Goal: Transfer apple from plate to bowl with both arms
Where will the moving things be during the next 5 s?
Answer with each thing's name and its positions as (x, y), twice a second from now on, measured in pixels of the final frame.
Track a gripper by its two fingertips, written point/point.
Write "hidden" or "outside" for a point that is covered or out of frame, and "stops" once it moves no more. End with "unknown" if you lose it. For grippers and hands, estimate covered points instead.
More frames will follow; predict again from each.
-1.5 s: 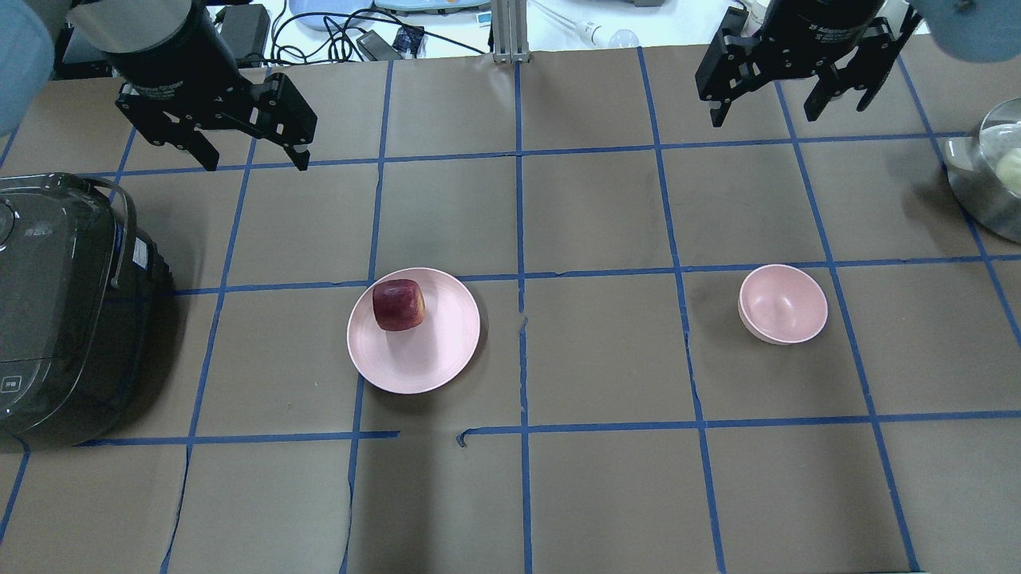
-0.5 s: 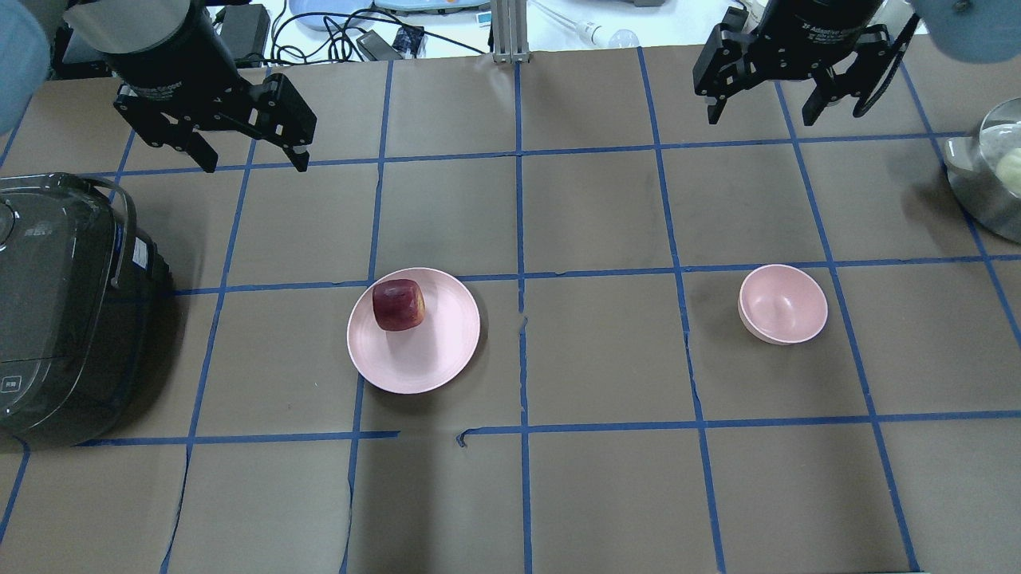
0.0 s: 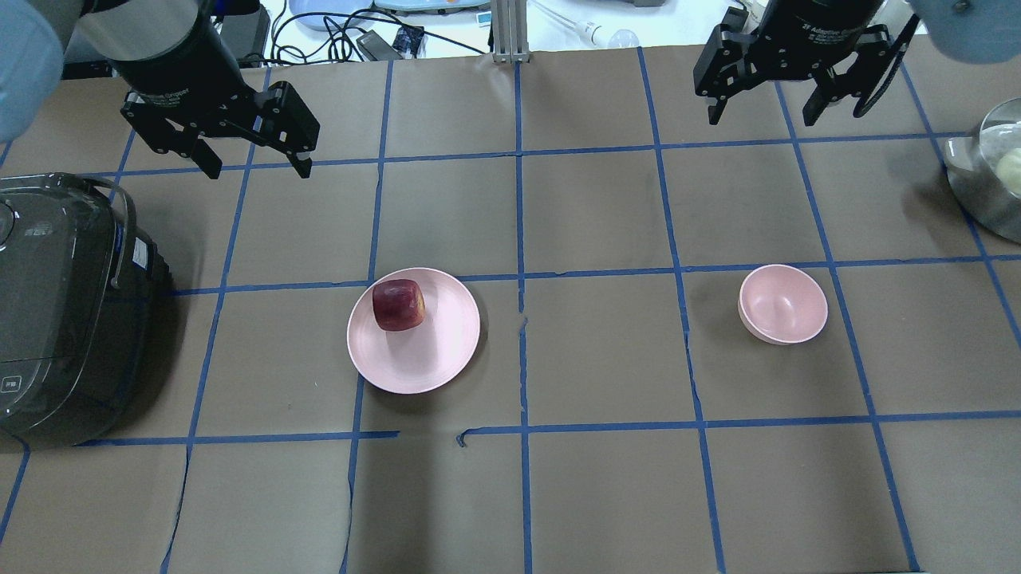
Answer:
small pink bowl: (783, 305) (783, 305) (783, 305) (783, 305) (783, 305) (783, 305) (783, 305) (783, 305) (779, 302) (731, 276) (684, 250)
robot's left gripper: (222, 173)/(305, 172) (222, 173)/(305, 172) (221, 170)/(304, 169) (223, 170)/(306, 168) (224, 170)/(306, 168) (227, 172)/(309, 170) (292, 202)/(362, 199) (354, 258)/(413, 254) (370, 279)/(427, 276) (374, 305)/(429, 302) (384, 305)/(424, 303)
robot's right gripper: (715, 117)/(803, 119) (718, 118)/(805, 120) (717, 119)/(805, 120) (737, 120)/(824, 122) (843, 139)/(925, 144) (849, 188)/(922, 191) (795, 265)/(855, 267) (783, 287)/(840, 290) (797, 291)/(821, 291) (807, 289)/(810, 289) (731, 254)/(733, 255)

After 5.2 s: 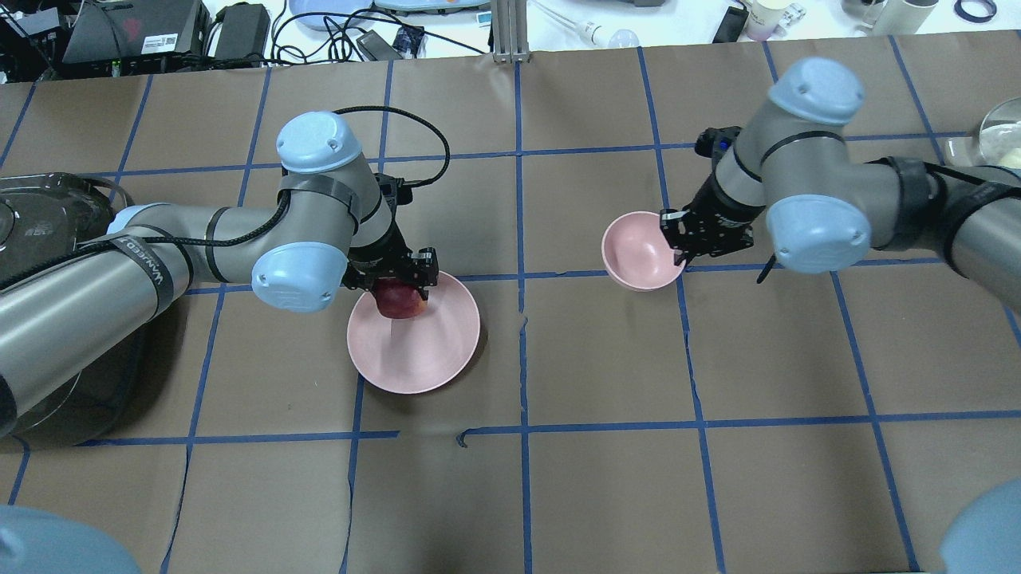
dark red apple: (399, 295) (426, 285) (461, 274) (501, 269) (542, 280) (589, 287) (604, 295) stops
small pink bowl: (643, 250) (614, 282) (596, 302) stops
robot's left gripper: (384, 297)/(424, 295) (402, 277)/(443, 274) (441, 274)/(483, 270) (484, 269)/(528, 265) (519, 282)/(564, 275) (575, 286)/(620, 281) (588, 294)/(632, 290) (572, 279)/(633, 276) (484, 239)/(546, 234) (349, 220)/(418, 216) (230, 182)/(316, 176)
robot's right gripper: (683, 259)/(685, 260) (632, 285)/(635, 285) (631, 309)/(633, 310) (649, 276)/(685, 281) (738, 226)/(802, 232) (785, 158)/(863, 164) (832, 106)/(928, 112) (725, 108)/(816, 119) (675, 103)/(762, 119) (672, 115)/(756, 118) (674, 123)/(757, 119)

